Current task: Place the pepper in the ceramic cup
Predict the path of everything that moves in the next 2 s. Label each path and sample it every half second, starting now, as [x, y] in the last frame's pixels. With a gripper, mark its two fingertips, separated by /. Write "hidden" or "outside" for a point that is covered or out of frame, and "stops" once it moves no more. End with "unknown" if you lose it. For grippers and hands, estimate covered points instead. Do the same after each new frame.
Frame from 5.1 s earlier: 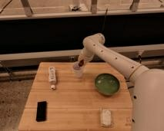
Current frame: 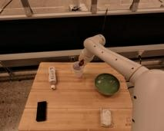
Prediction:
robot's right gripper: [82, 64]/[82, 63] [82, 64]/[82, 63] [82, 64]/[82, 63] [81, 64]/[80, 64] [83, 67]/[76, 62]

